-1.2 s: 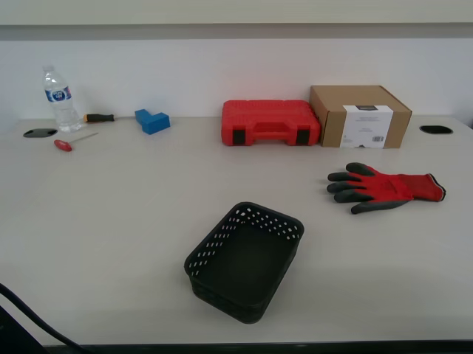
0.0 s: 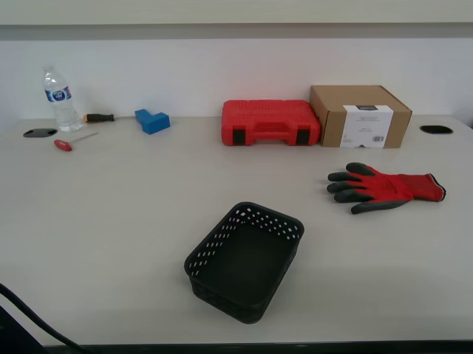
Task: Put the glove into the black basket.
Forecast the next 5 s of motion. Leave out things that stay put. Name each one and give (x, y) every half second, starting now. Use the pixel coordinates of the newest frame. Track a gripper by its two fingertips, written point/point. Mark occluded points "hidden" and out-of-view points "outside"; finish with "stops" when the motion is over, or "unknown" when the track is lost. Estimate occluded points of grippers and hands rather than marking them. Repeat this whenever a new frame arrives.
red and black work glove: (384, 188) (384, 188) (384, 188) (384, 188) (384, 188) (384, 188) (380, 187) (371, 178) (353, 150) (303, 181) (253, 211)
robot's right gripper: outside outside (443, 56)/(443, 56) (409, 143)/(409, 143) (396, 182)/(396, 182) (408, 179)/(428, 179) (397, 190)/(412, 190) (388, 170)/(389, 171) (367, 109)/(368, 109) (323, 82)/(324, 83) (260, 165)/(261, 165)

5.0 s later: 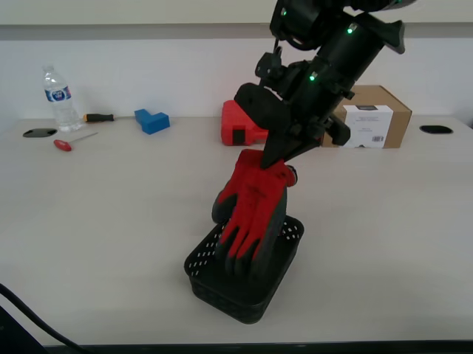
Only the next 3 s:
red and black work glove: (253, 211) (256, 240) (253, 252) (255, 252) stops
black plastic basket: (244, 262) (242, 265) (234, 280) stops
robot's right gripper: (260, 165)/(261, 165) (252, 204)/(253, 204) (254, 212)/(255, 212) (252, 209)/(262, 208) (261, 134)/(271, 133) (294, 70)/(304, 71) (294, 69)/(304, 70)

